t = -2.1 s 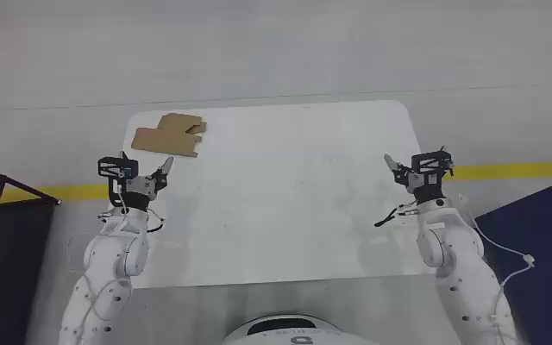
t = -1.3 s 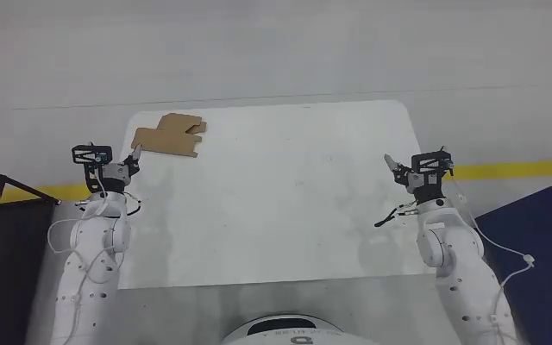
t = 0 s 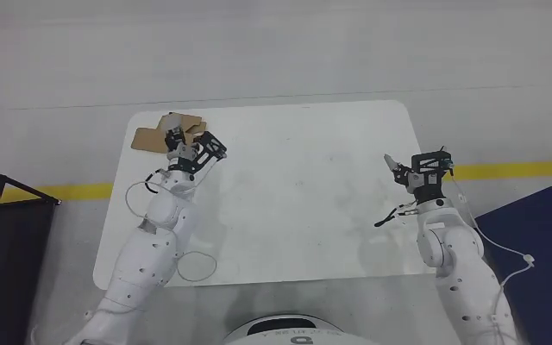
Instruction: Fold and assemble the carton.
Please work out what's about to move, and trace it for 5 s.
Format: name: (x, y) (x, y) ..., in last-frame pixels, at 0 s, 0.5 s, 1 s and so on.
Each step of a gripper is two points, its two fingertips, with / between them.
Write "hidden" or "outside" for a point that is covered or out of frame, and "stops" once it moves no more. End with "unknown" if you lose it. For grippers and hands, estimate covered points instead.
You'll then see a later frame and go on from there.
brown cardboard carton: (170, 135) (170, 135) (170, 135) (168, 136) (156, 146) (156, 147) (154, 145) (152, 143) (153, 141) (166, 141) (166, 141)
robot's left gripper: (170, 113)/(202, 142) (176, 117)/(202, 150) (187, 115)/(207, 149) (174, 123)/(196, 156) (150, 144)/(176, 176) (160, 136)/(184, 169) (157, 139)/(180, 172) (155, 146)/(177, 173) (169, 147)/(174, 154) (209, 136)/(212, 142) (176, 124)/(187, 140)

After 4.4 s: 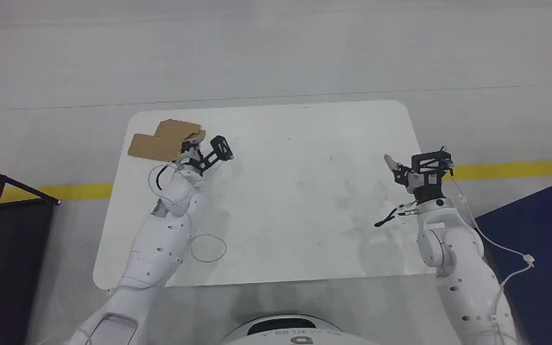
brown cardboard carton: (166, 141) (166, 141) (166, 141) (166, 141) (180, 141) (200, 144) (217, 147) (218, 147) (229, 151) (254, 160) (254, 160)
robot's left gripper: (194, 137)/(197, 142) (189, 129)/(194, 138) (172, 107)/(195, 142) (182, 104)/(202, 139) (187, 115)/(208, 150) (248, 126)/(263, 167) (163, 85)/(206, 118) (175, 102)/(209, 132) (220, 118)/(244, 154) (256, 116)/(280, 157) (163, 89)/(213, 121)
robot's right gripper: (382, 157)/(438, 147) (382, 157)/(438, 147) (382, 157)/(438, 147) (382, 157)/(438, 147) (382, 157)/(438, 147) (382, 157)/(438, 147) (382, 157)/(438, 147) (382, 157)/(438, 147) (382, 157)/(438, 147) (382, 157)/(438, 147) (347, 163)/(378, 148)

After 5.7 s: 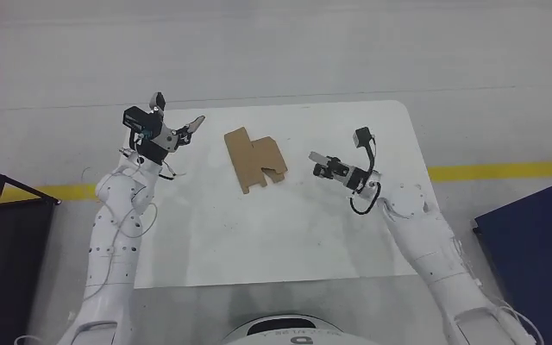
brown cardboard carton: (254, 160) (254, 160) (253, 158) (250, 157) (247, 155) (254, 147) (259, 137) (260, 132) (266, 124) (265, 121) (263, 119)
robot's left gripper: (158, 93)/(208, 123) (158, 93)/(208, 123) (158, 93)/(208, 123) (158, 93)/(208, 123) (158, 93)/(208, 123) (158, 93)/(208, 123) (160, 103)/(206, 129) (177, 109)/(209, 141) (199, 115)/(200, 129) (253, 145)/(220, 137) (261, 138)/(234, 132)
robot's right gripper: (311, 154)/(313, 163) (281, 163)/(292, 172) (280, 158)/(293, 170) (272, 161)/(280, 169) (274, 161)/(274, 161) (282, 155)/(282, 155) (286, 149)/(286, 150) (297, 147)/(296, 147) (306, 138)/(306, 139) (302, 137)/(302, 137) (300, 140)/(300, 140)

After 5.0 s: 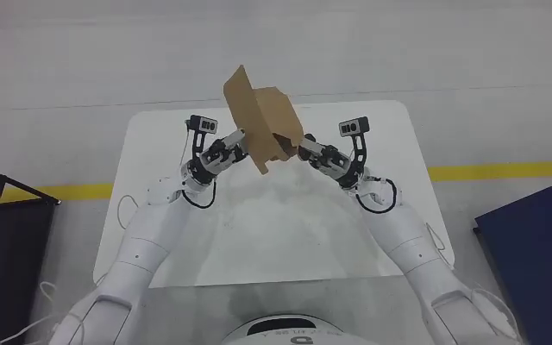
brown cardboard carton: (263, 119) (264, 117) (275, 121) (276, 128) (274, 130) (286, 126) (298, 122) (285, 117) (308, 95) (359, 75) (398, 60)
robot's left gripper: (261, 138)/(234, 132) (261, 136)/(256, 136) (261, 138)/(256, 137) (260, 143)/(256, 143) (257, 150)/(254, 151) (255, 151)/(251, 153) (226, 135)/(209, 138) stops
robot's right gripper: (300, 140)/(300, 140) (302, 141)/(302, 142) (313, 141)/(296, 144) (329, 141)/(297, 147) (312, 144)/(293, 152) (298, 149)/(298, 149) (313, 139)/(313, 139) (299, 142)/(299, 142) (296, 134)/(296, 134) (400, 94)/(399, 94) (404, 87)/(403, 87)

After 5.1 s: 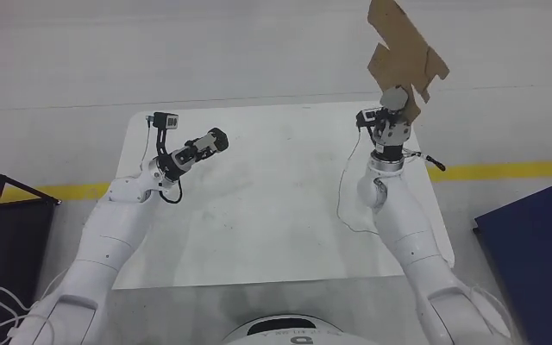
brown cardboard carton: (405, 57) (359, 74) (323, 87) (324, 96) (324, 102) (315, 105) (301, 109) (293, 112) (290, 116) (285, 119) (278, 120)
robot's left gripper: (226, 135)/(209, 139) (226, 135)/(209, 139) (226, 135)/(209, 139) (226, 135)/(209, 139) (226, 135)/(209, 139) (226, 135)/(209, 139) (238, 136)/(227, 149) (271, 146)/(270, 154) (279, 142)/(279, 149) (280, 145)/(279, 148) (276, 149)/(275, 151)
robot's right gripper: (401, 85)/(400, 85) (342, 101)/(342, 101) (338, 108)/(338, 108) (331, 121)/(330, 121) (336, 120)/(336, 120) (330, 125)/(329, 125) (314, 124)/(314, 124) (309, 130)/(309, 130) (308, 132)/(308, 133) (301, 135)/(301, 135) (299, 136)/(297, 140)

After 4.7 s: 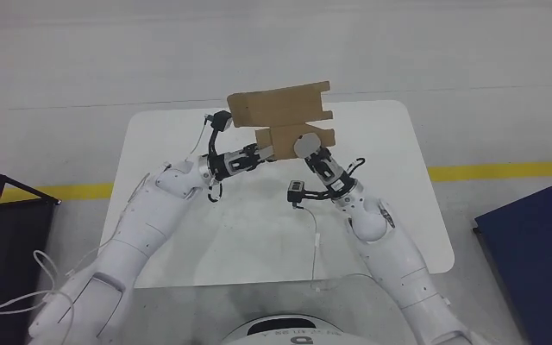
brown cardboard carton: (283, 120) (275, 120) (266, 121) (262, 139) (257, 144) (255, 143) (254, 141) (256, 142) stops
robot's left gripper: (280, 147)/(279, 149) (275, 148)/(273, 151) (261, 141)/(257, 141) (249, 165)/(245, 163) (245, 167)/(241, 165) (242, 164)/(238, 162) stops
robot's right gripper: (298, 137)/(298, 137) (301, 136)/(297, 148) (318, 135)/(319, 152) (328, 131)/(326, 137) (353, 105)/(336, 120) (367, 106)/(322, 145) (315, 131)/(304, 156) (307, 128)/(298, 147) (294, 144)/(286, 160) (295, 142)/(290, 154) (290, 153)/(287, 167)

